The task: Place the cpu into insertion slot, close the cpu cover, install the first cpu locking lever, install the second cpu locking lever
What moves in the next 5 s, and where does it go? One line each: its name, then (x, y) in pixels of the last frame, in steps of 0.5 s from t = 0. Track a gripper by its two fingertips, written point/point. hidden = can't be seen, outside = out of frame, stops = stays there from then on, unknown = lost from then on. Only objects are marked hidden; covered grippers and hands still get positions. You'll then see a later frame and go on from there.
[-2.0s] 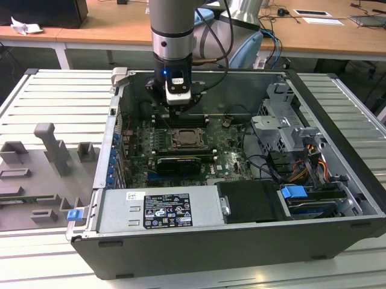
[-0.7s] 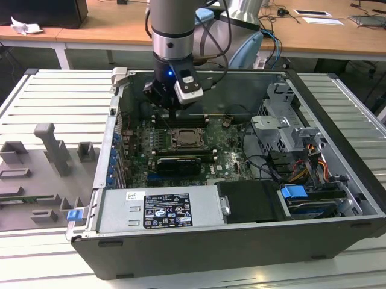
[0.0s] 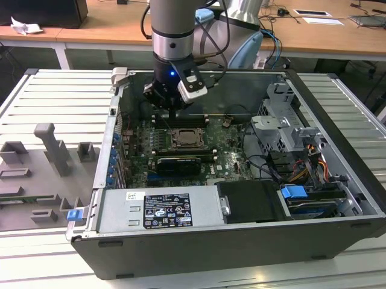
gripper: (172, 122)/(172, 122) (174, 122)/(173, 122) (173, 122)/(173, 122) (173, 122)/(173, 122) (172, 122)/(171, 122) (170, 122)/(169, 122) (167, 122)/(166, 122) (166, 122)/(166, 122) (166, 122)/(166, 122) (166, 122)/(165, 122) (162, 122)/(161, 122)

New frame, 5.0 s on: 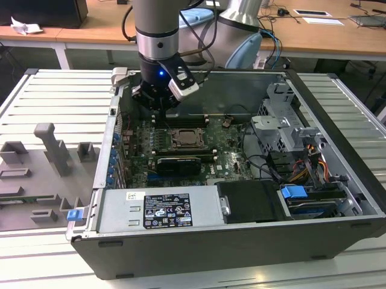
gripper: (162, 122)/(161, 122) (158, 122)/(158, 122) (155, 122)/(155, 122) (154, 121)/(154, 121) (154, 119)/(154, 119) (155, 118)/(155, 118) (158, 118)/(158, 118) (162, 118)/(161, 118) (164, 118)/(163, 118) stops

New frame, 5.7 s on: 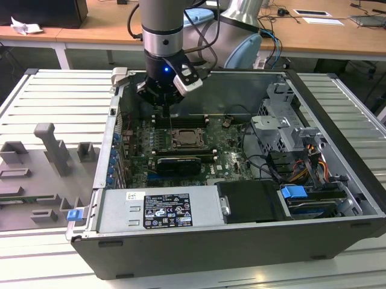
metal cpu locking lever: (170, 119) (174, 120) (178, 122) (182, 123) (184, 123) stops
gripper: (166, 118)/(166, 118) (171, 118)/(171, 118) (176, 119)/(176, 119) (176, 120)/(176, 120) (177, 118)/(176, 118) (178, 119)/(178, 119) (180, 120)/(180, 120) (183, 122)/(183, 122) (186, 122)/(185, 122) (189, 124)/(189, 124) (190, 125)/(190, 125)

